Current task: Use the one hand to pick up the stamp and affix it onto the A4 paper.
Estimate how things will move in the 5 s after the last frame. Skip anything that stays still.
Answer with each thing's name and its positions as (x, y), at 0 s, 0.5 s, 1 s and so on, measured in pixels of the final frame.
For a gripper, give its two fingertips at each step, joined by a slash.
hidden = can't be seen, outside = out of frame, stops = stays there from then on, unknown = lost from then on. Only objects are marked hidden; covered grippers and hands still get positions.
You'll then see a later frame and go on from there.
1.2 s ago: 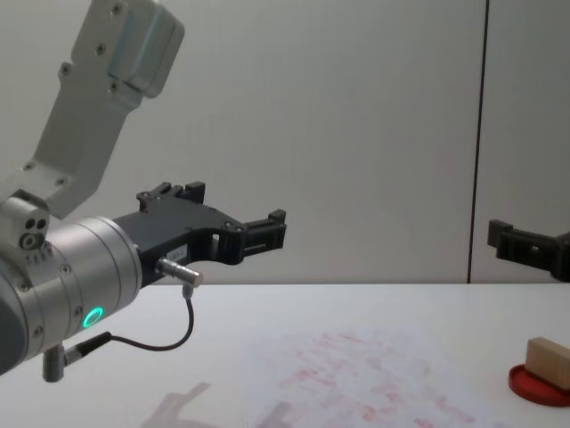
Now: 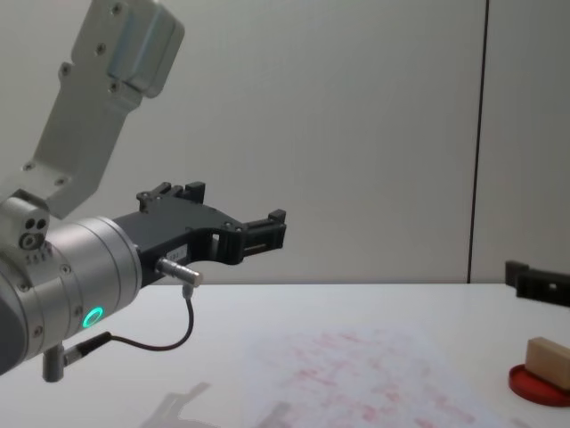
wooden block stamp: (551, 365) (551, 365) (551, 365) (551, 365) (549, 362) (528, 345) (466, 328) (422, 351) (386, 372) (382, 382) (380, 387)
robot's right gripper: (506, 279)/outside (528, 323)/outside (527, 347)/outside (520, 360)/(568, 349) (532, 360)/(550, 355) (516, 336)/(530, 331) (440, 320)/(454, 315) (386, 350)/(399, 344) (370, 369)/(383, 363) (367, 381)/(380, 374) (366, 388)/(379, 381)

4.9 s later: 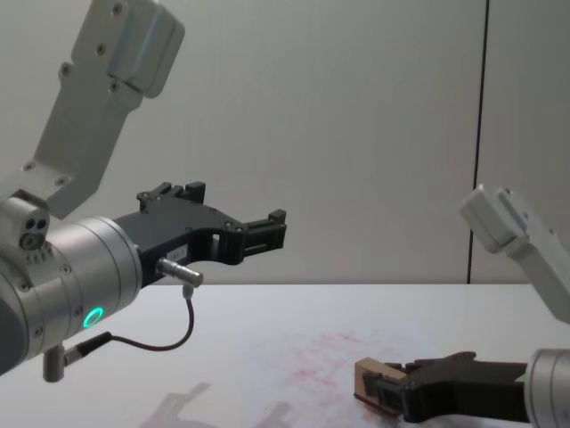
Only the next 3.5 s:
wooden block stamp: (380, 387) (381, 374) (401, 322) (441, 304) (487, 323) (533, 342) (540, 356) (541, 361)
robot's right gripper: (366, 386)/(379, 379) (367, 384)/(380, 377) (383, 305)/(396, 299) (445, 288)/(458, 283) (493, 317)/(506, 312) (517, 340)/(531, 335) (525, 354)/(538, 349) (517, 365)/(541, 356)

